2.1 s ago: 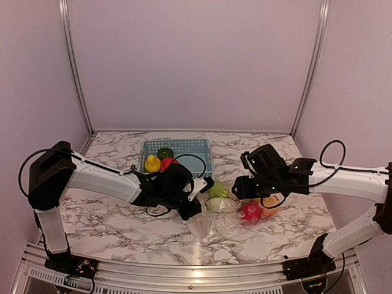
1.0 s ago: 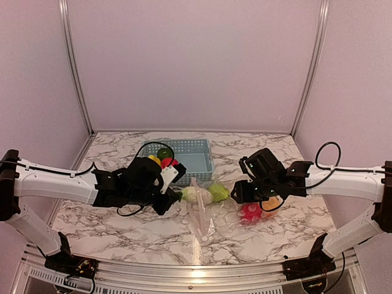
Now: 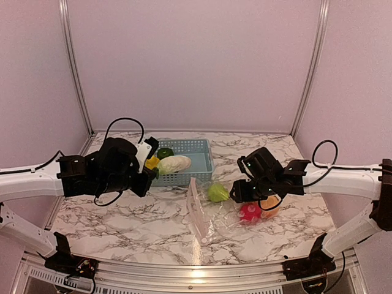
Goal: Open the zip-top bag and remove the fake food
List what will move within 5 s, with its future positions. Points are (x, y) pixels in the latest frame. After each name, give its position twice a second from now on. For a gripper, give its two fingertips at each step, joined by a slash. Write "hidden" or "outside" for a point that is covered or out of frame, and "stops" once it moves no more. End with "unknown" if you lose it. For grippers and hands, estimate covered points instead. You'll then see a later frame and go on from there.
white toy radish: (172, 165) (183, 158) (194, 151) hidden hidden (187, 160) stops
robot's left gripper: (154, 174)/(154, 174) (176, 161)/(176, 161) (187, 160)/(188, 160) (193, 160)/(194, 160) (192, 160)/(204, 164) (180, 152)/(200, 159) (161, 174)/(179, 183) (173, 188)/(189, 198) (189, 197)/(203, 206) (193, 200)/(206, 209) (195, 198)/(208, 207)
robot's right gripper: (231, 194)/(242, 193) (231, 189)/(242, 188) (232, 187)/(244, 186) (233, 187)/(245, 187) (233, 187)/(245, 187) (233, 187)/(245, 187) (226, 184)/(238, 183) (218, 186)/(229, 185) (219, 186)/(226, 185) stops

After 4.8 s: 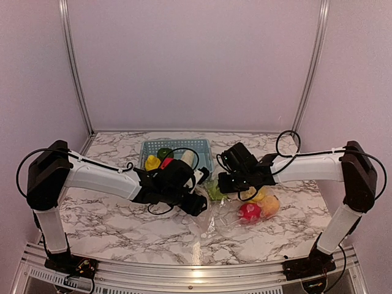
green toy pear: (217, 191) (218, 193) (218, 193) (218, 194) (217, 196) (212, 201) (206, 205) (201, 209) (198, 211) (194, 203) (186, 195)
robot's left gripper: (195, 198)/(208, 207) (195, 198)/(208, 207) (195, 198)/(208, 207) (194, 198)/(208, 208) (195, 197)/(209, 207) (194, 196)/(209, 207) (192, 197)/(208, 209) (194, 197)/(211, 208) (194, 200)/(208, 208) (189, 192)/(203, 201) (177, 189)/(192, 198)
robot's right gripper: (219, 186)/(225, 185) (220, 180)/(225, 180) (218, 182)/(222, 182) (218, 184)/(220, 184) (222, 185)/(225, 185) (220, 193)/(223, 192) (213, 196)/(221, 194) (209, 199)/(219, 197) (209, 199)/(220, 196) (209, 199)/(221, 196) (209, 195)/(221, 193)

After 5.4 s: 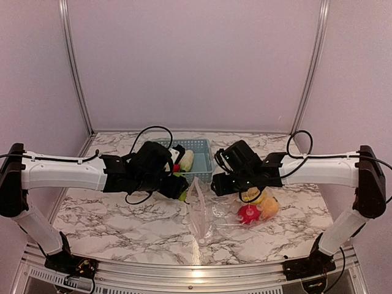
green toy pear: (179, 189) (187, 169) (196, 159) stops
robot's left gripper: (171, 177)/(187, 185) (180, 150)/(196, 156) (189, 148)/(203, 155) (194, 147)/(207, 154) (192, 145)/(209, 153) (180, 142)/(200, 151) (165, 167)/(186, 177) (171, 184)/(190, 197) (179, 190)/(198, 205) (180, 191)/(199, 206) (181, 192)/(199, 207)
robot's right gripper: (212, 187)/(225, 185) (215, 180)/(231, 178) (220, 174)/(238, 172) (226, 177)/(244, 176) (228, 179)/(247, 178) (231, 183)/(250, 182) (233, 187)/(251, 186) (234, 194)/(256, 193) (239, 208)/(259, 207) (254, 205)/(257, 205) (254, 213)/(257, 214)

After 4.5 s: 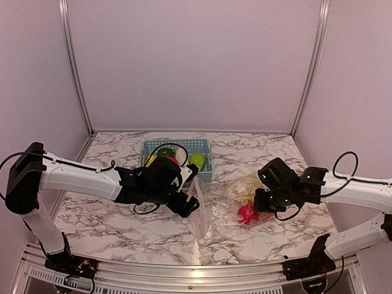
red round toy fruit: (248, 214) (245, 214) (242, 214) (239, 215) (237, 217) (235, 217) (228, 215) (223, 214) stops
robot's left gripper: (180, 191)/(199, 206) (181, 192)/(199, 207) (182, 193)/(201, 208) (184, 195)/(202, 211) (187, 198)/(204, 214) (187, 204)/(203, 220) (191, 207)/(206, 224) (196, 208)/(208, 227) stops
robot's right gripper: (254, 205)/(257, 205) (254, 213)/(257, 214) (250, 204)/(255, 204) (244, 203)/(249, 204) (238, 206)/(243, 206) (242, 210)/(246, 210) (241, 212)/(245, 212) (232, 213)/(243, 212) (231, 202)/(238, 202) (229, 208)/(236, 207) (225, 204)/(230, 204)

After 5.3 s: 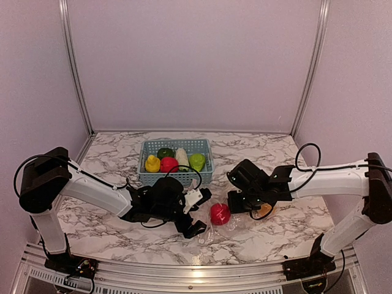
red round toy fruit: (220, 214) (213, 213) (210, 212) (208, 210) (208, 207) (208, 206) (206, 207) (194, 204) (185, 201) (180, 187) (184, 161)
robot's left gripper: (198, 209)/(209, 230) (198, 209)/(208, 230) (195, 206)/(206, 227) (198, 200)/(208, 224) (204, 196)/(211, 219) (206, 195)/(213, 219) (206, 198)/(212, 218) (197, 194)/(205, 213) (183, 193)/(193, 212) (174, 180)/(187, 199) (181, 151)/(197, 162)
robot's right gripper: (230, 206)/(232, 206) (225, 215)/(234, 213) (218, 215)/(236, 211) (218, 212)/(239, 208) (219, 208)/(240, 205) (219, 209)/(239, 206) (219, 208)/(240, 205) (223, 205)/(243, 203) (224, 200)/(244, 199) (224, 198)/(245, 196) (226, 194)/(246, 192)

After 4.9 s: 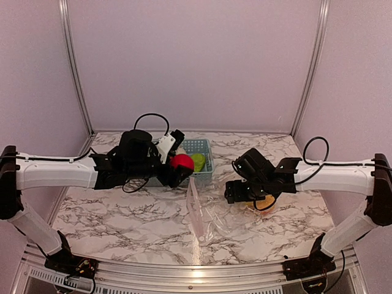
red round toy fruit: (182, 164) (190, 153) (193, 151) (194, 169) stops
robot's left gripper: (177, 158)/(192, 172) (184, 149)/(201, 156) (185, 141)/(203, 147) (184, 141)/(203, 147) (175, 139)/(195, 146) (164, 156)/(185, 165) (163, 188)/(181, 203) (178, 193)/(193, 211) (190, 196)/(203, 215) (198, 199)/(210, 217) (198, 200)/(209, 218)
robot's right gripper: (225, 195)/(246, 193) (227, 192)/(247, 191) (228, 189)/(249, 189) (229, 189)/(249, 189) (231, 188)/(251, 188) (246, 181)/(265, 183) (255, 181)/(272, 184) (263, 181)/(278, 186) (259, 181)/(274, 186) (257, 183)/(269, 187) (263, 183)/(263, 183)

